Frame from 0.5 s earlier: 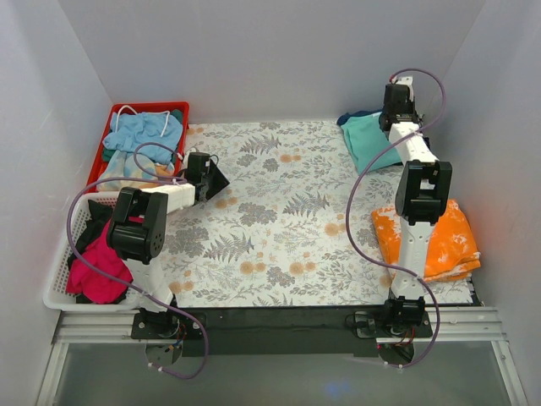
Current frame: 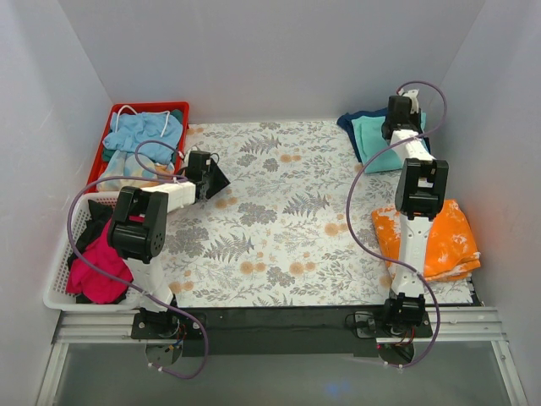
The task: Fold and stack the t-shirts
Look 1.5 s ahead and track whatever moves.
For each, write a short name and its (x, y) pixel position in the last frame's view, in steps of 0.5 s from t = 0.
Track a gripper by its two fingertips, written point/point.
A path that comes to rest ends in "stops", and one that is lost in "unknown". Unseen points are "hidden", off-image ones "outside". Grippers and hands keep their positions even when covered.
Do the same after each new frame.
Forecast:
robot's left gripper: (219, 189)/(228, 182) (218, 182)/(230, 174) (218, 175)/(234, 168) (227, 195)/(247, 193)
robot's right gripper: (423, 135)/(423, 135) (399, 127)/(414, 126) (323, 125)/(339, 121) (299, 212)/(313, 205)

